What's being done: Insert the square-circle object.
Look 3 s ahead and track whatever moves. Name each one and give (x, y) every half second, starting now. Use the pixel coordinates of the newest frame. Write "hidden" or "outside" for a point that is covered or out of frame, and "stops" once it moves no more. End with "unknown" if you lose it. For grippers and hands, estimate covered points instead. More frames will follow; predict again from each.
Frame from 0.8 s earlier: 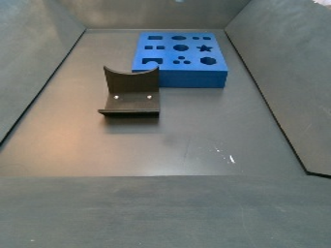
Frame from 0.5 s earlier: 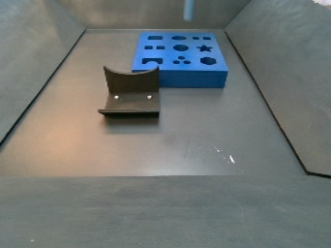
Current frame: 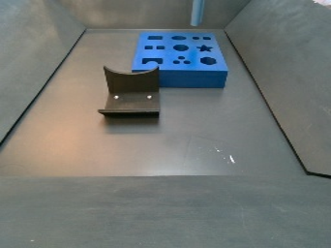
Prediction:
light blue square-circle peg: (197, 11) (196, 11) (197, 12) (197, 12) (201, 14) (205, 16) (209, 18)

